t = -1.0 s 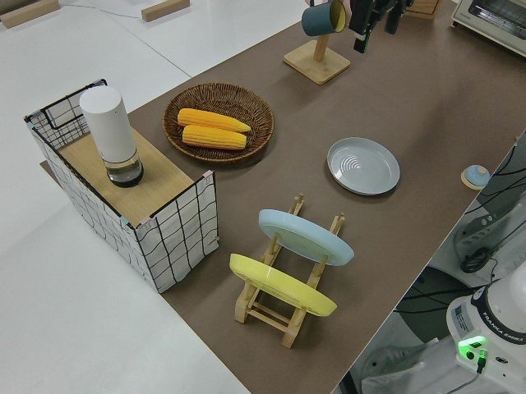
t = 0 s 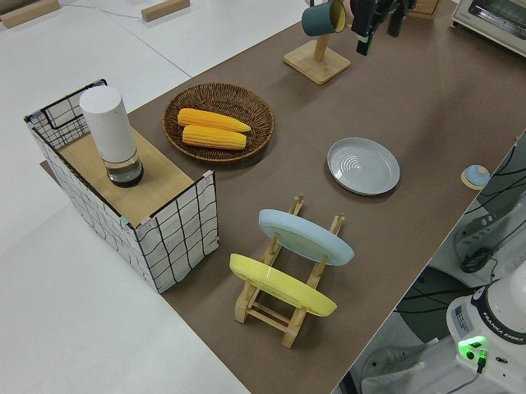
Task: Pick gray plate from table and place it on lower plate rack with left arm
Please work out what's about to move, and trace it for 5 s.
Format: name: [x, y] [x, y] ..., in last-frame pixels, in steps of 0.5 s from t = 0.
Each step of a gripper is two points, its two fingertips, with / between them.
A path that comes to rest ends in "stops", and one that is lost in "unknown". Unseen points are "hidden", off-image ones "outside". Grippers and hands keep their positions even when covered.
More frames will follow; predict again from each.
black robot gripper: [362, 53]/[393, 35] [362, 58]/[393, 40] [364, 66]/[394, 47] [370, 94]/[399, 75] [364, 119]/[392, 99] [357, 144]/[383, 123] [349, 170]/[373, 147] [343, 186]/[365, 163] [340, 193]/[359, 173] [343, 189]/[351, 180] [345, 177]/[349, 172]

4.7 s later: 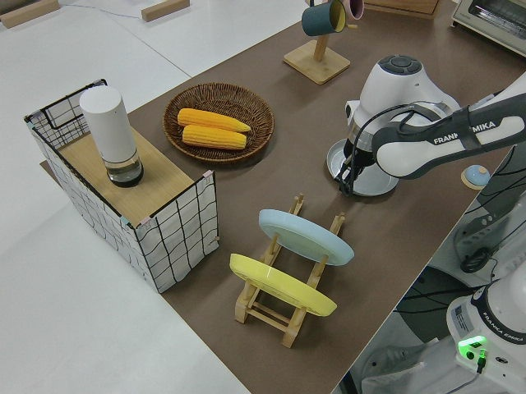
gray plate: [362, 167] [364, 155] [366, 142] [368, 131] [358, 143] [349, 155] [341, 167] [335, 182] [330, 197] [325, 200] [324, 200]
black robot gripper: [344, 188]/[348, 183] [346, 172]/[350, 167] [347, 156]/[351, 151] [348, 141]/[351, 137] [345, 145]/[348, 141] [341, 148]/[344, 145] [337, 154]/[340, 152] [332, 169]/[334, 167] [326, 184]/[329, 182] [324, 177]/[328, 184] [328, 150]/[338, 155]

